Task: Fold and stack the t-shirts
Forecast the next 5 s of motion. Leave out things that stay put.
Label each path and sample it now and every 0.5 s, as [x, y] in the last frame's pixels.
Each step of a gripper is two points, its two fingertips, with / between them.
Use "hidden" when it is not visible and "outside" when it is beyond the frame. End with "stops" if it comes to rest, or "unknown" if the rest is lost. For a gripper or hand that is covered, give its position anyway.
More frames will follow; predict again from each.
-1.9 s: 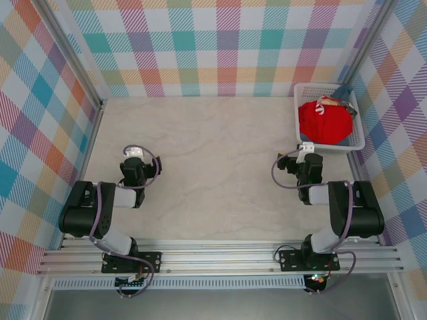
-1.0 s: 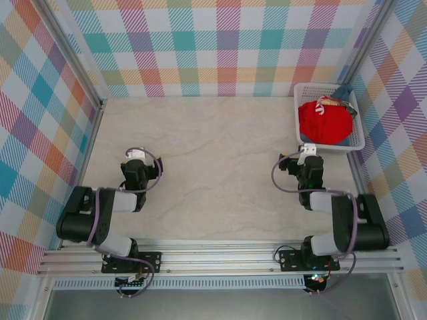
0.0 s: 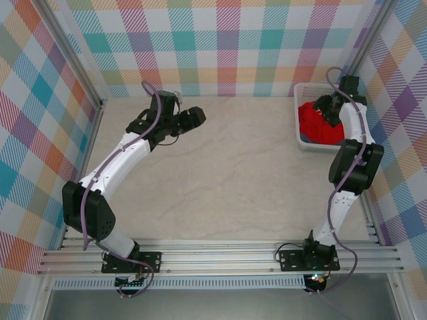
red t-shirt: [326, 121] [325, 121] [324, 105] [279, 64] [216, 140] [206, 164] [209, 165] [209, 165] [209, 159] [219, 153] [222, 151]
robot's left gripper: [187, 124]/[202, 116] [182, 128]/[197, 121] [177, 133]/[192, 126] [164, 135]/[181, 128] [144, 153]/[162, 144] [166, 184]/[180, 176] [196, 201]/[214, 199] [224, 202]/[240, 212] [223, 189]/[223, 189] [188, 152]/[188, 152] [156, 102]/[156, 102]
robot's right gripper: [316, 108]/[327, 119] [319, 104]/[325, 112] [328, 82]/[328, 82] [288, 0]/[288, 0] [213, 160]/[214, 160] [250, 164]/[262, 169] [259, 175]/[270, 180] [259, 165]/[268, 170] [265, 159]/[265, 159] [280, 123]/[280, 123] [297, 94]/[297, 94]

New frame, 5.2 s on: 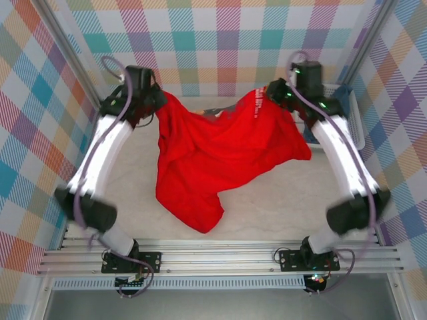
red t-shirt: [219, 151] [203, 151] [203, 151] [203, 151] [202, 150] [202, 151] [202, 151] [202, 148] [203, 157] [204, 170] [204, 173]
robot's left gripper: [156, 98]/[156, 98] [155, 141]/[165, 135] [151, 208]/[161, 202] [158, 202]/[158, 202] [142, 197]/[145, 196] [138, 212]/[150, 206] [158, 199]/[158, 199] [155, 182]/[155, 182] [139, 173]/[139, 173] [145, 182]/[145, 182] [147, 182]/[147, 182]
robot's right gripper: [269, 89]/[271, 90] [257, 135]/[265, 141] [266, 164]/[275, 168] [267, 164]/[275, 168] [268, 164]/[275, 168] [269, 167]/[276, 171] [276, 170]/[283, 173] [279, 165]/[279, 166] [288, 162]/[288, 162] [278, 178]/[278, 179] [277, 172]/[282, 175]

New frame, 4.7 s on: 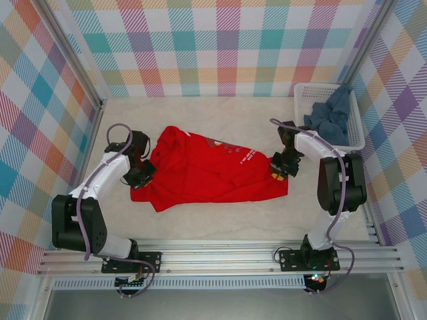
red t-shirt: [204, 173] [204, 173] [204, 173] [204, 173] [204, 173] [209, 160] [218, 138] [200, 135] [206, 132] [202, 120] [195, 114]
robot's left gripper: [147, 182]/[147, 182] [147, 182]/[147, 182] [148, 181]/[148, 181] [148, 181]/[149, 181] [149, 181]/[149, 181] [150, 168]/[150, 168] [130, 113]/[130, 113] [88, 77]/[88, 77] [144, 59]/[144, 59] [92, 16]/[92, 16] [152, 200]/[158, 189]
robot's right gripper: [276, 177]/[278, 178] [280, 179]/[282, 181] [275, 181]/[278, 183] [273, 179]/[276, 181] [276, 179]/[276, 179] [284, 163]/[284, 163] [297, 117]/[297, 117] [316, 91]/[316, 91] [277, 67]/[277, 67] [315, 29]/[315, 29] [272, 160]/[273, 161]

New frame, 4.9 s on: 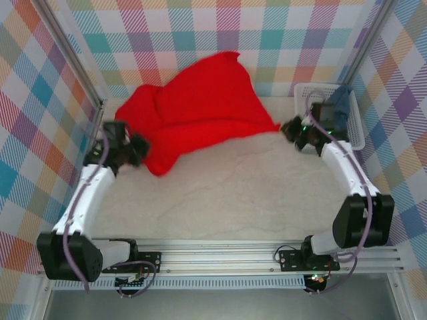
red t-shirt: [195, 111] [193, 122] [191, 133] [188, 144] [188, 144] [188, 144] [187, 145] [187, 145] [187, 145] [187, 146] [188, 149]
robot's left gripper: [150, 146]/[150, 146] [142, 191]/[151, 179] [162, 203]/[167, 199] [151, 191]/[155, 188] [139, 175]/[145, 173] [156, 183]/[162, 183] [158, 194]/[165, 195] [159, 193]/[165, 194] [162, 190]/[162, 190] [171, 192]/[171, 192] [188, 197]/[189, 197]
robot's right gripper: [280, 129]/[281, 129] [275, 164]/[280, 169] [255, 170]/[258, 171] [254, 167]/[256, 168] [253, 165]/[255, 166] [254, 158]/[259, 160] [245, 146]/[250, 151] [245, 148]/[250, 152] [245, 150]/[249, 154] [247, 156]/[251, 160] [249, 160]/[253, 164]

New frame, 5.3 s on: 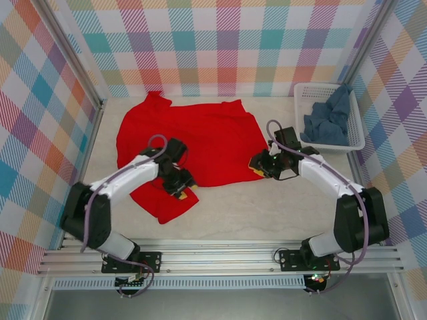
robot's left gripper: [185, 195]/[193, 189] [148, 210]/[151, 205] [138, 176]/[141, 173] [130, 198]/[137, 192] [137, 203]/[137, 203] [133, 204]/[133, 204] [132, 206]/[132, 206] [132, 206]/[132, 206] stops
robot's right gripper: [250, 166]/[255, 170] [244, 164]/[249, 168] [243, 164]/[247, 167] [241, 161]/[247, 163] [258, 166]/[265, 170] [269, 172]/[278, 177] [271, 177]/[276, 180] [272, 177]/[276, 179] [270, 167]/[276, 170] [271, 170]/[278, 174] [271, 172]/[273, 173]

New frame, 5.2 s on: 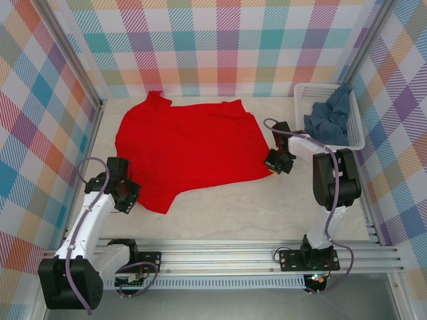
red t-shirt: [186, 149] [218, 161] [207, 151] [195, 144] [186, 144] [178, 122] [171, 99] [172, 107] [190, 166] [203, 168] [211, 167]
robot's left gripper: [134, 199]/[134, 199] [159, 199]/[159, 199] [119, 188]/[119, 188] [116, 105]/[116, 105] [89, 103]/[89, 103] [161, 74]/[161, 74] outside [155, 189]/[155, 189] [162, 211]/[162, 211] [174, 190]/[174, 189] [155, 200]/[155, 200]
robot's right gripper: [273, 170]/[273, 171] [305, 187]/[305, 187] [276, 183]/[276, 183] [285, 120]/[285, 120] [301, 134]/[301, 134] [271, 82]/[271, 83] [321, 31]/[321, 31] [255, 156]/[255, 156] [282, 184]/[282, 185] [298, 202]/[298, 202] [278, 198]/[278, 198]

